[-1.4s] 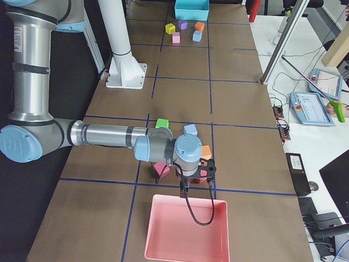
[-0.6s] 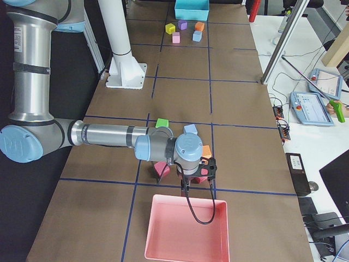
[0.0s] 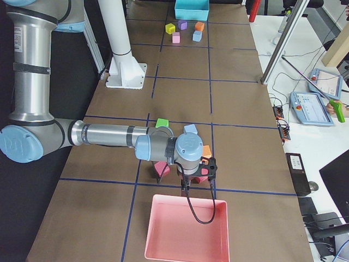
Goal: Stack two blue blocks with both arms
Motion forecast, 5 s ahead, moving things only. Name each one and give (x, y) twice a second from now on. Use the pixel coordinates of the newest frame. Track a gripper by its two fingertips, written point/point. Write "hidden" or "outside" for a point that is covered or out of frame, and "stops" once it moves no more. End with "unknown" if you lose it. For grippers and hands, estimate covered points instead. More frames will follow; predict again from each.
light blue block: (190, 132) (190, 132) (190, 132) (190, 132) (190, 132) (190, 132) (190, 132) (191, 132) (191, 132) (192, 129) (197, 117)
robot's right gripper: (187, 171)/(185, 191) (188, 170)/(187, 190) (203, 149)/(206, 169) (202, 125)/(206, 141) (197, 118)/(201, 132) (194, 124)/(198, 137) (193, 123)/(197, 136) (190, 123)/(194, 136) (188, 125)/(192, 138) (190, 127)/(192, 135) (196, 112)/(198, 119)

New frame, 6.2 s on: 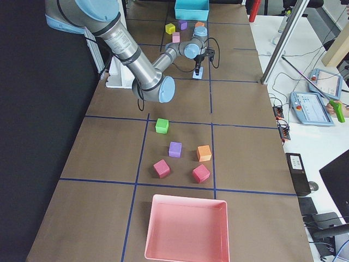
robot's left gripper: outside outside outside outside outside outside outside/(202, 4) (205, 20)/(202, 25) (203, 28)/(200, 33) (201, 31)/(198, 35) (198, 33)/(194, 38)
robot's right gripper: (198, 70)/(197, 75) (197, 70)/(197, 75) (197, 73)/(197, 77) (198, 70)/(196, 78) (197, 61)/(195, 69) (195, 52)/(194, 60) (206, 69)/(208, 78) (213, 96)/(217, 108) (211, 112)/(215, 126) (211, 115)/(215, 129) (211, 117)/(215, 131)

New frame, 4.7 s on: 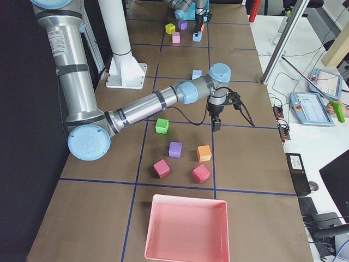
light blue block: (197, 36) (197, 36) (197, 36) (199, 34) (198, 43) (196, 58) (196, 65) (197, 67) stops
robot's left gripper: (199, 32)/(196, 36) (197, 34)/(194, 38) (197, 34)/(195, 36) (199, 31)/(197, 34) (198, 41)/(197, 44) (194, 58)/(194, 62) (195, 65)/(195, 69) (196, 66)/(196, 70) stops
robot's right gripper: (211, 116)/(215, 130) (211, 118)/(215, 132) (210, 121)/(213, 136) (204, 132)/(206, 147) (193, 143)/(195, 160) (189, 150)/(190, 169) stops

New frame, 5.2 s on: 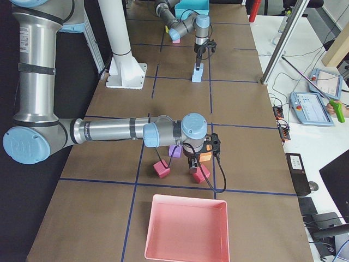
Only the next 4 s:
robot's left gripper: (198, 64)/(197, 71) (201, 60)/(200, 67) (202, 41)/(202, 46) (202, 16)/(200, 21) outside/(203, 3) outside outside outside outside
robot's right gripper: (191, 150)/(192, 169) (191, 150)/(192, 169) (191, 150)/(192, 169) (190, 152)/(191, 170) (187, 160)/(188, 179) (185, 161)/(186, 180) (186, 159)/(187, 178) stops

